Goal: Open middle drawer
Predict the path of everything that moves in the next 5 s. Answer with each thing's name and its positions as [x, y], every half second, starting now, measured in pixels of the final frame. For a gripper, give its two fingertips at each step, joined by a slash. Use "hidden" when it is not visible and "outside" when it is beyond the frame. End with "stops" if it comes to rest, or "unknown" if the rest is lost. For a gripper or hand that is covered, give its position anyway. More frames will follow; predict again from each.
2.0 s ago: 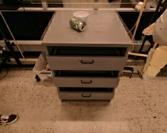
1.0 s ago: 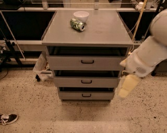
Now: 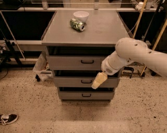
robot gripper: [94, 88]/[102, 64] [92, 91]/[100, 70] [92, 93]/[99, 72] [94, 92]/[100, 72] [96, 90]/[101, 71] [96, 90]/[101, 71] [96, 91]/[101, 72] [95, 93]/[102, 75] [95, 94]/[102, 77] stops

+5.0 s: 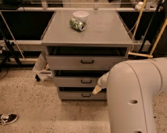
robot gripper: [94, 94]/[101, 76] [94, 92]/[101, 75] [96, 87]/[102, 71] [94, 88]/[102, 72] [92, 91]/[102, 74] [93, 88]/[100, 76] [95, 84]/[98, 79] stops

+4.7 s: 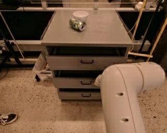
gray drawer with black handle: [86, 78] [86, 78] [86, 78] [86, 79] [86, 79] [86, 80] [86, 80] stops
robot gripper: [94, 84]/[98, 79] [94, 84]/[98, 80] [95, 85]/[98, 81] [95, 85]/[98, 81] [95, 86]/[98, 82] [95, 87]/[98, 82] [95, 88]/[98, 83] [96, 88]/[98, 84] [96, 89]/[99, 84] stops

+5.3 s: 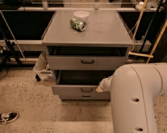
gray drawer with black handle: [87, 82] [87, 82] [87, 82] [87, 83] [87, 83] [87, 84] [87, 84] [87, 85] [87, 85] [87, 86] [87, 86]
robot gripper: [96, 90]/[99, 85] [96, 90]/[99, 86] [96, 91]/[100, 86] [97, 92]/[100, 88] [97, 93]/[100, 88] [97, 93]/[100, 88] [97, 94]/[100, 89] [97, 94]/[100, 89] [97, 95]/[100, 89] [98, 96]/[100, 91] [98, 98]/[101, 92]

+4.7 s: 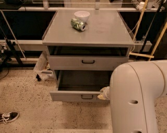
gray drawer with black handle: [87, 86] [87, 87] [87, 88] [87, 89] [87, 90] [87, 91] [87, 91] [87, 91] [87, 92] stops
robot gripper: [98, 97]/[100, 91] [98, 99]/[101, 93] [98, 101]/[101, 95] [99, 102]/[101, 96] [99, 104]/[102, 98] [99, 105]/[102, 99] [99, 106]/[102, 100] [99, 107]/[102, 101] [99, 108]/[102, 102] [99, 109]/[102, 102] [99, 110]/[102, 103]

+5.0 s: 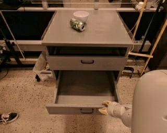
robot gripper: [99, 110]/[102, 103] [99, 111]/[102, 104] [99, 111]/[103, 105] [99, 112]/[103, 105] [99, 112]/[103, 105] [99, 112]/[103, 105] [98, 115]/[108, 102] [97, 118]/[112, 98] [97, 119]/[113, 97] [98, 124]/[114, 98] [101, 130]/[118, 107]

